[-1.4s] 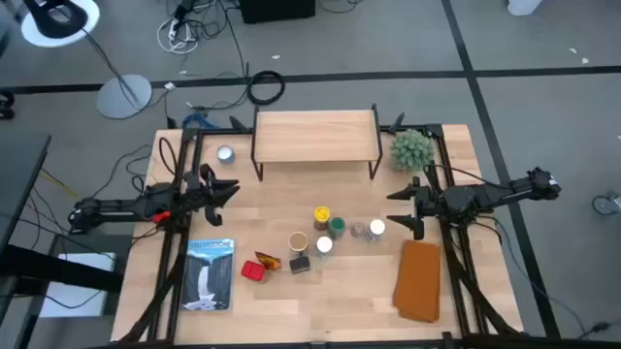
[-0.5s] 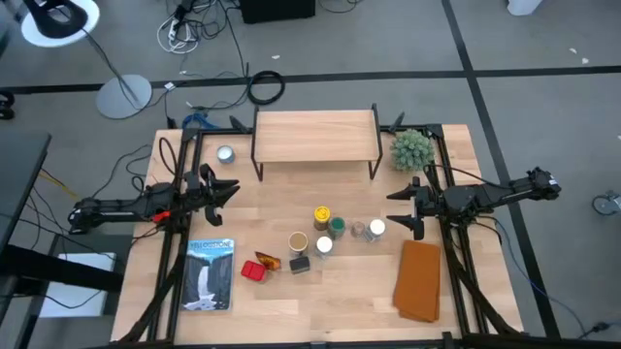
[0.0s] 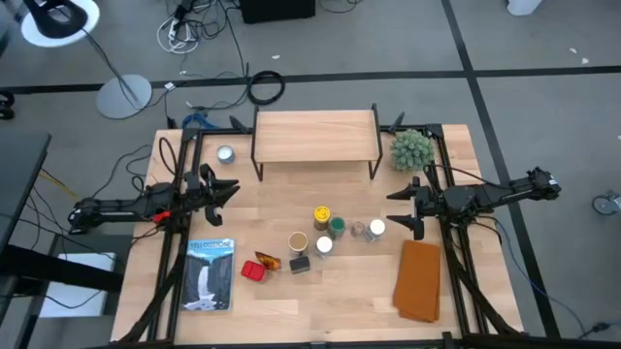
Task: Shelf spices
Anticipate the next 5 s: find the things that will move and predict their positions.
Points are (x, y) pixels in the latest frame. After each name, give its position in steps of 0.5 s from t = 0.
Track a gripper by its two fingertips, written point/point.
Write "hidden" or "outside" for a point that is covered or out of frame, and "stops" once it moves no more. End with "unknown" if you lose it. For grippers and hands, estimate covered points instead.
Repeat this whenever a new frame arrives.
robot's left gripper: (239, 183)/(240, 188) (239, 183)/(240, 188) (239, 183)/(240, 188) (239, 183)/(240, 188) (239, 183)/(240, 188) (239, 183)/(240, 188) (239, 183)/(240, 187) (244, 192)/(244, 197) (253, 192)/(253, 198) (280, 198)/(279, 206) (298, 206)/(295, 222)

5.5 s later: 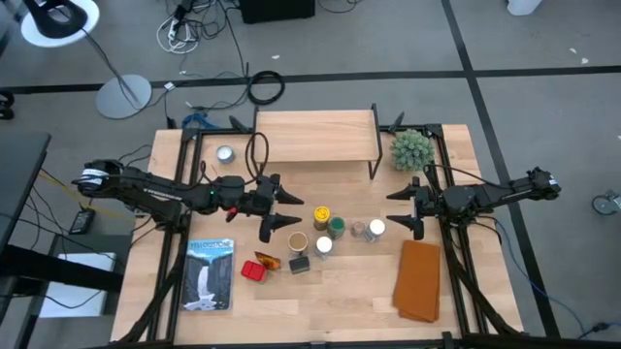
yellow-lidded spice jar: (321, 218) (321, 218) (321, 218) (321, 218) (321, 218) (326, 218) (327, 218) (327, 221) (326, 221) (327, 213) (305, 168)
robot's left gripper: (304, 203)/(302, 219) (304, 203)/(302, 220) (304, 200)/(301, 224) (304, 199)/(306, 222) (316, 209)/(316, 232) (322, 203)/(323, 227) (329, 206)/(328, 227) (333, 209)/(332, 229) (330, 211)/(330, 224) (329, 203)/(329, 217) (309, 156)/(312, 171)

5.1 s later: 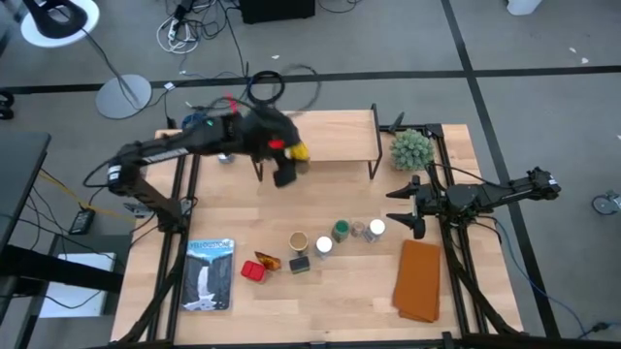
yellow-lidded spice jar: (300, 157) (288, 135) (276, 114) (271, 111) (269, 112) stops
robot's left gripper: (300, 142)/(304, 157) (276, 105)/(283, 118) (274, 98)/(280, 109) (269, 96)/(276, 107) (268, 101)/(275, 111) (267, 101)/(274, 111) (265, 102)/(273, 112) (264, 100)/(272, 112) (264, 95)/(273, 109) (272, 108)/(279, 126) (305, 158)/(308, 179)

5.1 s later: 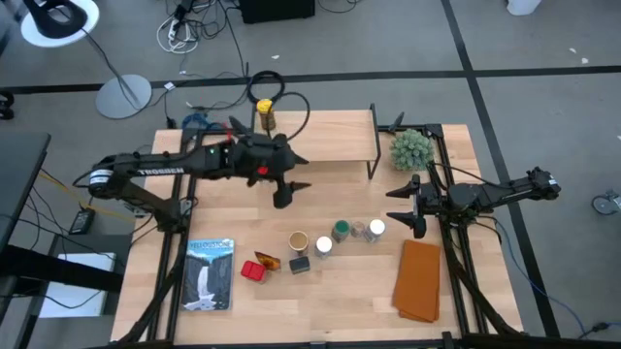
robot's left gripper: (308, 163)/(311, 184) (325, 172)/(326, 194) (336, 190)/(339, 211) (339, 197)/(347, 217) (340, 212)/(349, 230) (339, 213)/(348, 230) (337, 217)/(347, 234) (337, 216)/(346, 234) (337, 217)/(346, 234) (340, 217)/(348, 235) (339, 211)/(346, 230)

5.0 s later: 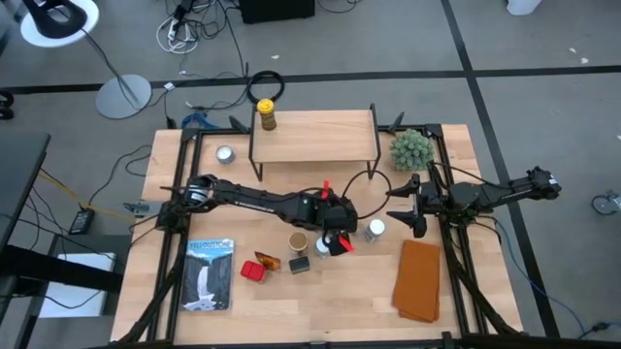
robot's left gripper: (339, 211)/(346, 230) (325, 204)/(333, 226) (293, 216)/(297, 238) (264, 208)/(266, 230) (262, 209)/(264, 230) (264, 202)/(267, 223) stops
robot's right gripper: (386, 213)/(385, 194) (386, 213)/(385, 194) (386, 213)/(385, 194) (386, 213)/(385, 194) (387, 199)/(388, 183) (380, 199)/(384, 184) (361, 227)/(365, 209) (351, 264)/(357, 251) (348, 270)/(354, 262) (378, 246)/(388, 241) (372, 242)/(381, 238)

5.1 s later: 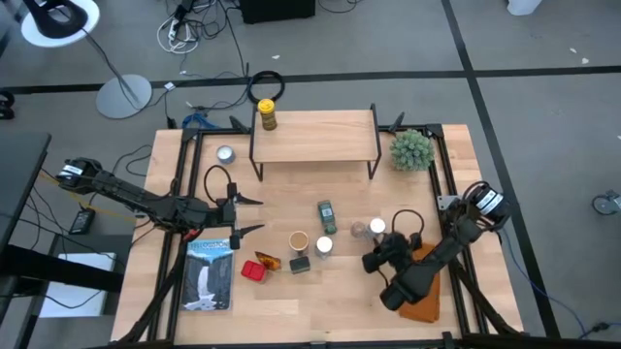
white-lidded spice jar: (376, 230) (379, 221) stops
robot's right gripper: (375, 236)/(385, 232) (389, 232)/(399, 229) (379, 263)/(388, 258) (373, 261)/(382, 255) (371, 263)/(381, 257) (370, 266)/(380, 258) (366, 270)/(382, 256) (358, 279)/(375, 265) (358, 290)/(373, 276) (362, 266)/(378, 251) (364, 261)/(380, 247)

